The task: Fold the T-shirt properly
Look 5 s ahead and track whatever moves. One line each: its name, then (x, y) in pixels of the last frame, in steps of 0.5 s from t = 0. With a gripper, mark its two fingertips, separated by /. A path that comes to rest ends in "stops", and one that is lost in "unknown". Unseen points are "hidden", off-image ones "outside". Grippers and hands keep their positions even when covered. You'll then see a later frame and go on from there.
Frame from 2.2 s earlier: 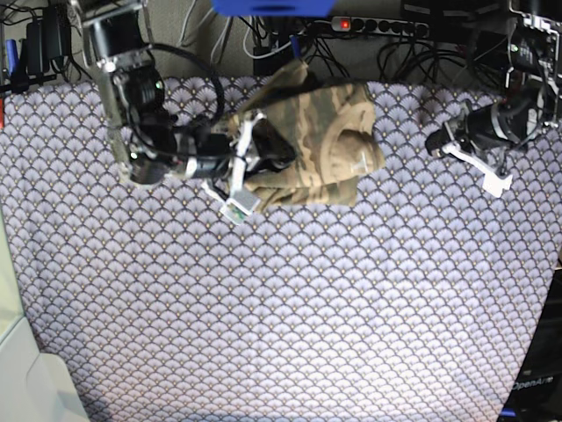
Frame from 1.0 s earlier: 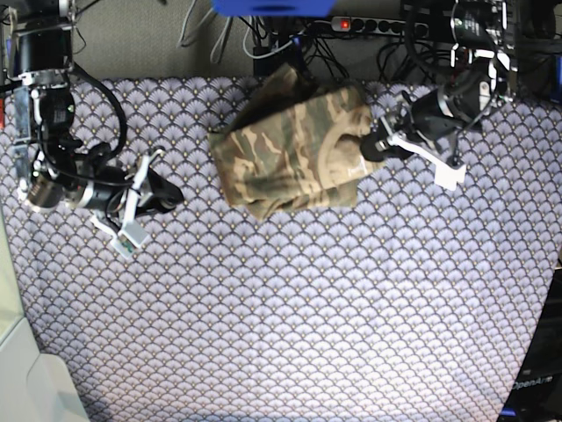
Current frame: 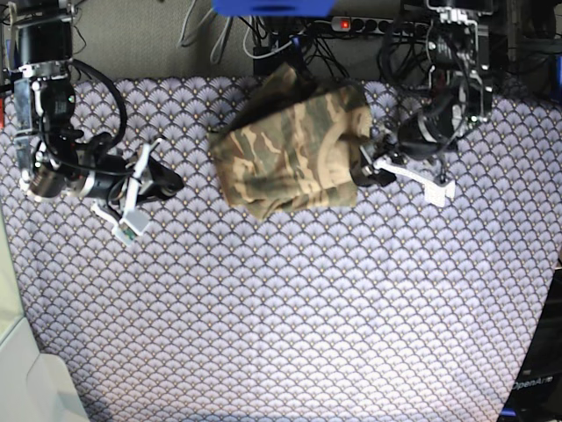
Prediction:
camouflage T-shirt: (292, 148) (292, 148) (296, 162) (287, 149) (288, 149) (292, 149) (291, 150) (285, 158) (276, 177) (270, 191) (271, 189)
robot's left gripper: (379, 169)/(354, 182) (355, 174)/(352, 175) (356, 246)/(353, 247) (337, 198)/(334, 200) (357, 196)/(337, 204) (390, 183)/(371, 193) (392, 159)/(368, 174) (336, 175)/(312, 187) (319, 211)/(296, 226) (360, 219)/(338, 237) (325, 160)/(299, 175)
robot's right gripper: (180, 186)/(175, 192) (177, 186)/(171, 191) (178, 177)/(173, 182) (185, 189)/(180, 195) (217, 157)/(212, 164) (227, 122)/(221, 129) (195, 161)/(189, 167) (178, 173)/(173, 177) (212, 128)/(207, 132) (179, 140)/(173, 145) (148, 212)/(142, 216)

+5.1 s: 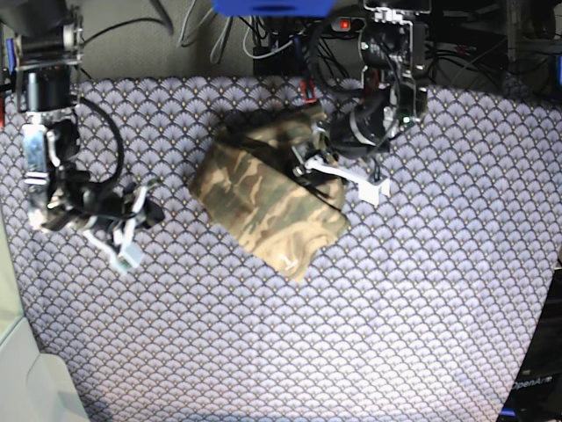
camouflage T-shirt: (271, 188) (266, 218) (274, 224) (274, 224) (274, 224) (273, 225) (272, 226) stops
robot's left gripper: (318, 161)/(292, 177) (306, 215)/(280, 232) (354, 265)/(327, 283) (367, 166)/(343, 185) (352, 168)/(328, 188) (347, 190)/(326, 211) (323, 211)/(320, 214) (308, 240)/(306, 241) (297, 259)/(295, 260) (303, 229)/(289, 239) (301, 228)/(277, 242)
robot's right gripper: (162, 214)/(156, 218) (207, 170)/(202, 174) (197, 132)/(192, 138) (187, 220)/(181, 227) (254, 204)/(248, 210) (249, 198)/(244, 203) (248, 194)/(243, 199) stops

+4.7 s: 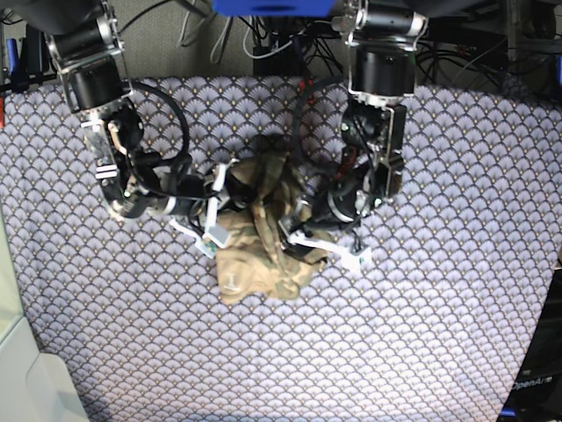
camouflage T-shirt: (267, 228) (270, 227) (273, 226) (271, 227) (269, 228) (267, 228) (265, 229) (259, 231) (257, 232) (256, 232) (261, 231)
robot's left gripper: (303, 231)/(280, 246) (303, 217)/(279, 231) (340, 197)/(332, 204) (330, 219)/(330, 219) (314, 223)/(313, 223) (304, 224)/(303, 224) (288, 227)/(287, 227) (271, 240)/(271, 241) (278, 238)/(277, 238) (271, 243)/(271, 244) (312, 256)/(312, 256)

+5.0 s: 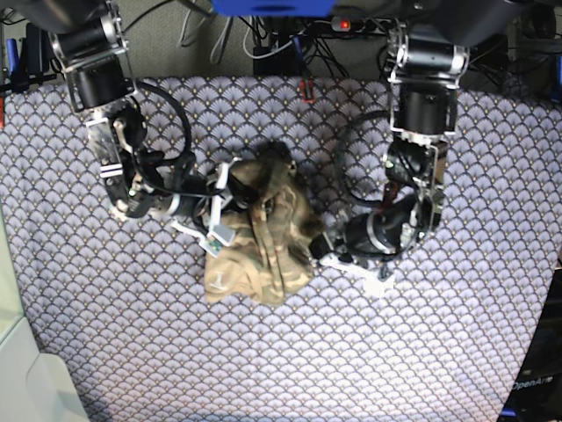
robot's left gripper: (312, 256)/(312, 256) (348, 227)/(348, 227) (292, 232)/(292, 232) (295, 232)/(295, 232) (286, 246)/(286, 246) (323, 249)/(323, 249) (407, 223)/(407, 224) (346, 266)/(346, 266) (284, 259)/(283, 259) (324, 241)/(324, 241) (368, 248)/(367, 249)
robot's right gripper: (249, 193)/(244, 198) (240, 207)/(235, 214) (243, 227)/(237, 233) (268, 221)/(262, 226) (290, 201)/(285, 206) (273, 204)/(268, 210) (247, 217)/(241, 224) (210, 181)/(204, 187) (180, 177)/(174, 183) (184, 172)/(177, 177) (142, 164)/(135, 169)

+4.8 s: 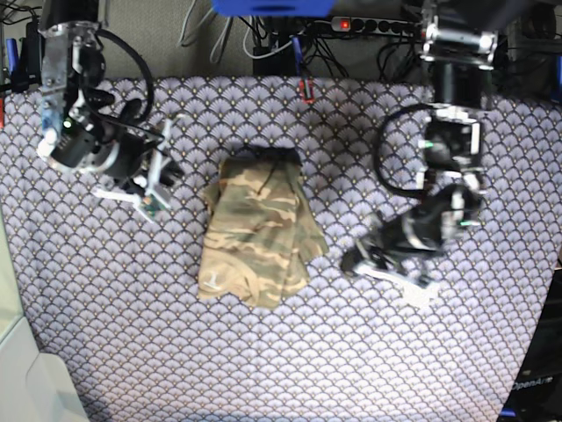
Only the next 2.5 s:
robot's left gripper: (340, 270)/(339, 270) (408, 155)/(407, 155) (404, 32)/(404, 32) outside (371, 1)/(370, 1) (385, 13)/(385, 13)
robot's right gripper: (180, 173)/(174, 179) (74, 112)/(67, 115) (55, 36)/(48, 38) outside (167, 13)/(161, 15) (184, 17)/(178, 19)

